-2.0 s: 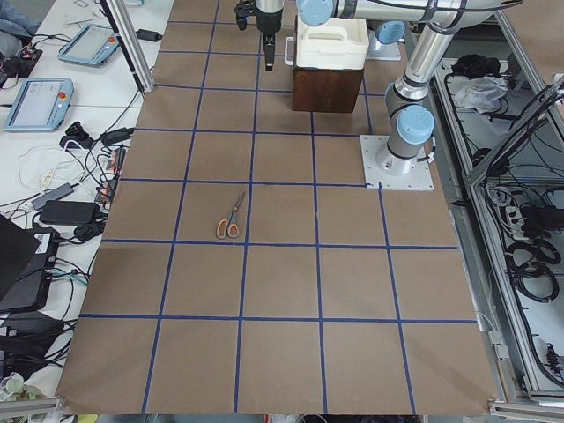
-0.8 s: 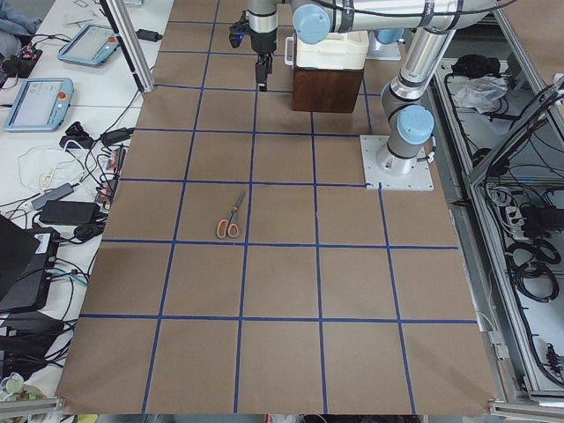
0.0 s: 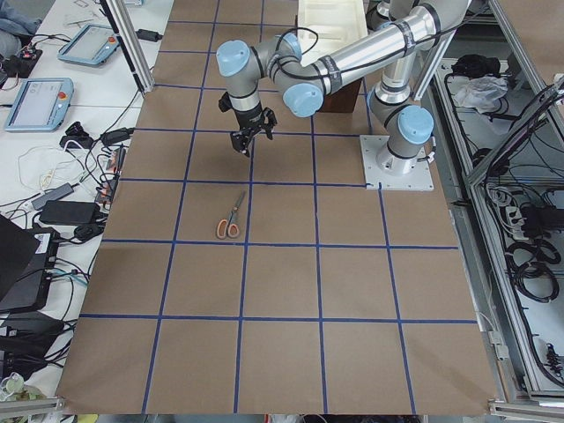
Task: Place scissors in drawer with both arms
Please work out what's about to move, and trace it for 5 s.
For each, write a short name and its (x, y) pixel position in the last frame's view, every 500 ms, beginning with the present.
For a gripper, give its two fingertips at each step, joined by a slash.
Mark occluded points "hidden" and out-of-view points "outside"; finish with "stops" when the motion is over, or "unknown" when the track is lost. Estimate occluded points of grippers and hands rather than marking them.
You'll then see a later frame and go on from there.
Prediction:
orange-handled scissors: (232, 218) (232, 218) (232, 218) (232, 218) (232, 218) (232, 218) (231, 218) (230, 218) (229, 217) (227, 210) (228, 191)
robot's left gripper: (241, 167)/(264, 154) (216, 183)/(243, 181) (213, 198)/(239, 201) (216, 209)/(239, 215) (220, 212)/(241, 219) (222, 213)/(240, 219) (226, 216)/(238, 220) (228, 217)/(236, 219) (227, 215)/(235, 217) (224, 210)/(233, 212) (224, 191)/(233, 193)
robot's right gripper: outside (253, 19)/(274, 15) (258, 41)/(279, 36) (262, 50)/(282, 46) (267, 52)/(287, 47) (269, 54)/(288, 48) (271, 56)/(290, 50) (272, 58)/(291, 51) (273, 60)/(291, 53) stops

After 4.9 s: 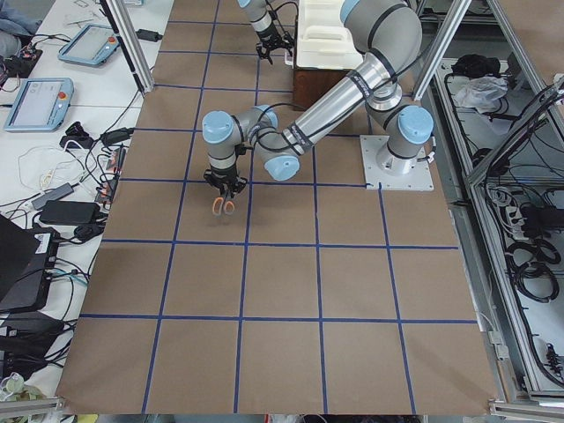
orange-handled scissors: (227, 196) (233, 171) (239, 148) (245, 133) (249, 122) (253, 111) (256, 103) (258, 100) (260, 97) stops
wooden drawer with white handle: (314, 56) (311, 56) (307, 56) (299, 56) (289, 56) (280, 56) (273, 56) stops
robot's left gripper: (224, 196)/(232, 198) (230, 169)/(239, 171) (236, 147)/(245, 148) (241, 132)/(251, 133) (249, 113)/(258, 113) (251, 105)/(261, 105) (253, 101)/(262, 101) (256, 97)/(265, 97) stops
robot's right gripper: (275, 64)/(293, 56) (270, 64)/(288, 57) (263, 62)/(282, 56) (257, 61)/(276, 55) (250, 63)/(269, 57) (245, 61)/(264, 56) (239, 58)/(258, 53) (234, 58)/(254, 53) (231, 57)/(250, 53) (226, 55)/(246, 51) (226, 48)/(246, 44)

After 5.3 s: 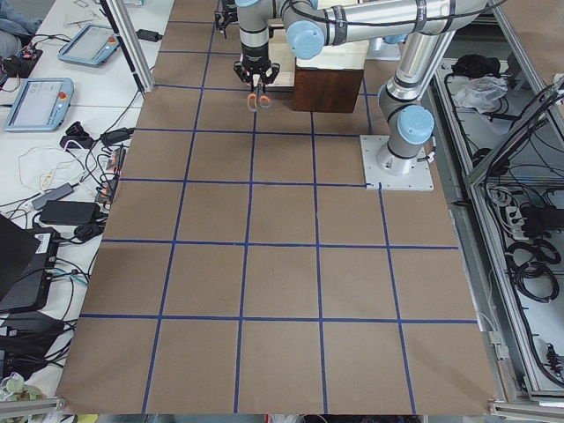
orange-handled scissors: (258, 93) (264, 68) (266, 60) (266, 53) (268, 53) (270, 53) (272, 54) (275, 57) (276, 58) (277, 60) (279, 63)
robot's left gripper: (254, 90)/(264, 90) (259, 70)/(268, 69) (263, 59)/(272, 59) (262, 53)/(270, 53) (265, 52)/(273, 52) (267, 54)/(274, 54) (269, 55)/(276, 54) (271, 58)/(279, 58) (272, 60)/(280, 59) (274, 62)/(282, 61) (271, 61)/(286, 60)
robot's right gripper: (230, 34)/(250, 29) (229, 2)/outside outside outside outside outside outside outside outside outside outside

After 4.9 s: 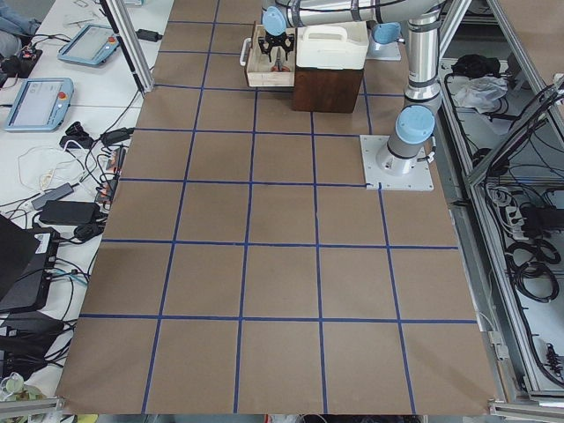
robot's left gripper: (273, 62)/(285, 61) (265, 52)/(282, 51) (251, 42)/(271, 39) (243, 52)/(263, 44) (252, 67)/(262, 51) (267, 67)/(267, 49) stops

